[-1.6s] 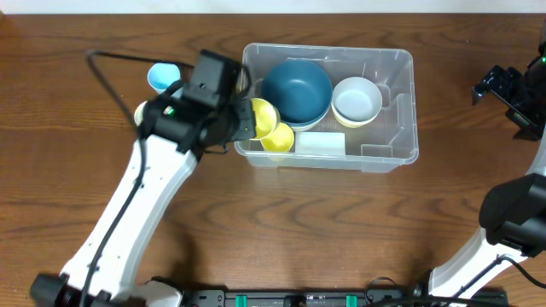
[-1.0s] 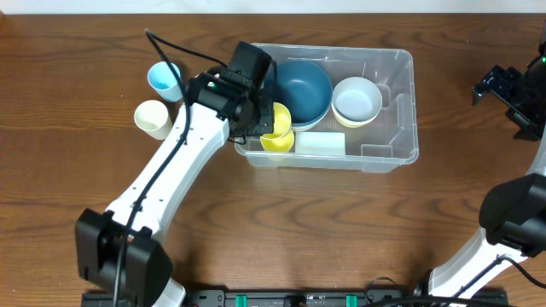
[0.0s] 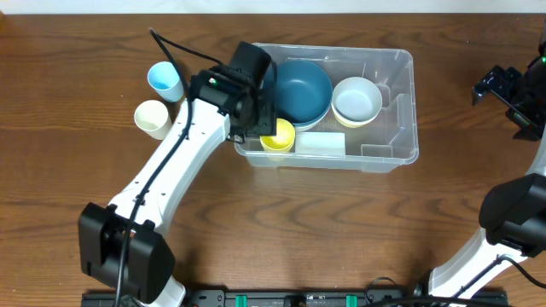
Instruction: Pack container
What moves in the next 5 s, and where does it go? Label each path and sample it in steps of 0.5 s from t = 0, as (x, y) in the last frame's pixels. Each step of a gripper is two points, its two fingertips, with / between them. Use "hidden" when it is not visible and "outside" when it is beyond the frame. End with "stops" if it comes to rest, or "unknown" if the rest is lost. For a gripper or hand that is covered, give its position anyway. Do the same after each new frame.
cream cup: (154, 119) (154, 119) (154, 119) (154, 120) (152, 114) (169, 77) (281, 97) (279, 115) (278, 128) (279, 133) (278, 133)
robot's left gripper: (243, 120)/(271, 121) (138, 116)/(171, 102) (117, 128)/(144, 110) (136, 138)/(156, 126) (143, 130)/(144, 129) (161, 70)/(162, 70) (270, 96)/(271, 96) (266, 119)/(267, 119) (261, 125)/(263, 125) (250, 122)/(276, 124) (186, 74)/(220, 65)

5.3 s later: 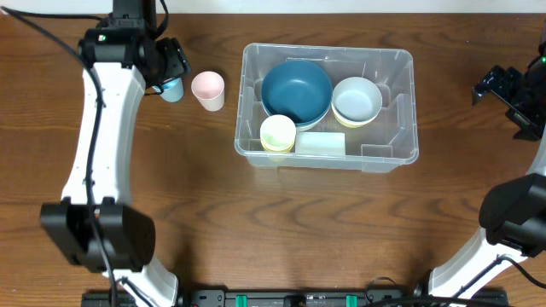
pink cup: (209, 90) (209, 90) (209, 90) (213, 97) (201, 61) (273, 88) (329, 113) (325, 125) (323, 133) stops
robot's left gripper: (150, 79)/(182, 66) (184, 96)/(212, 84) (192, 102)/(215, 92) (205, 105)/(206, 105) (191, 67)/(191, 67) (276, 73)/(277, 73) (316, 107)/(317, 107) (313, 121)/(314, 121) (310, 129)/(311, 129) (310, 134)/(312, 135) (308, 131)/(315, 134)

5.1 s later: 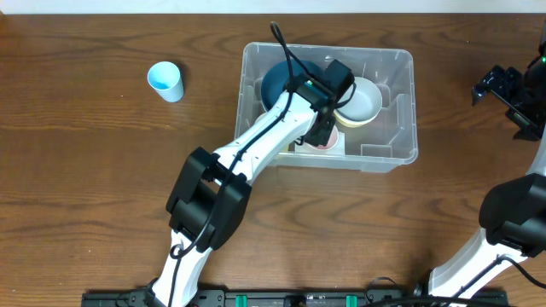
light blue cup: (166, 81) (166, 81) (166, 81) (166, 81) (166, 81) (168, 86) (193, 93) (252, 98) (310, 104) (322, 111) (322, 119)
robot's left gripper: (306, 130)/(315, 134) (300, 117)/(312, 121) (290, 88)/(314, 95) (154, 66)/(189, 56) (140, 95)/(167, 80) (150, 107)/(176, 93) (163, 106)/(164, 106) (196, 27)/(197, 27) (307, 94)/(308, 94) (308, 108)/(309, 108) (309, 116)/(310, 116)

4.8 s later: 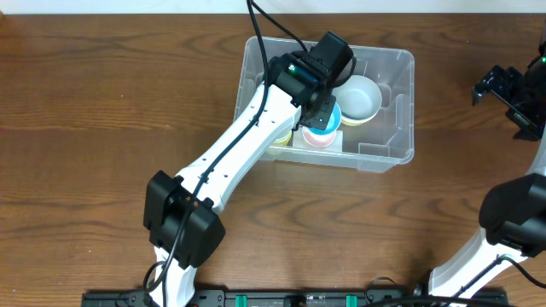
light blue cup: (322, 116) (322, 125) (322, 126) stops
robot's left gripper: (309, 112)/(310, 112) (309, 118)/(310, 119) (300, 114)/(318, 121) (280, 84)/(323, 99) (122, 132)/(182, 124) (103, 258)/(148, 242) (101, 276)/(142, 262) (125, 209)/(175, 211) (147, 187)/(196, 197) (146, 165)/(195, 173) (158, 171)/(202, 177)

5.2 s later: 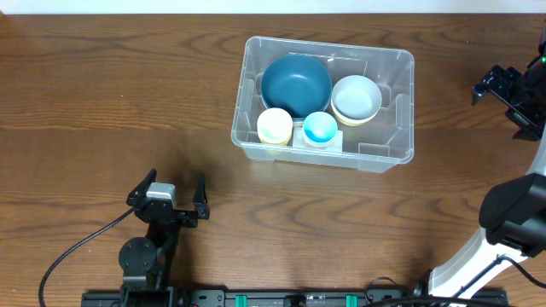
robot's right gripper: (476, 103)/(515, 135) (476, 103)/(515, 135) (476, 103)/(515, 135) (485, 93)/(528, 128) (489, 127)/(544, 161) (469, 120)/(517, 137) (415, 160)/(456, 169) (412, 160)/(461, 161) (393, 168)/(440, 163) (390, 172)/(436, 167) (390, 172)/(436, 167)

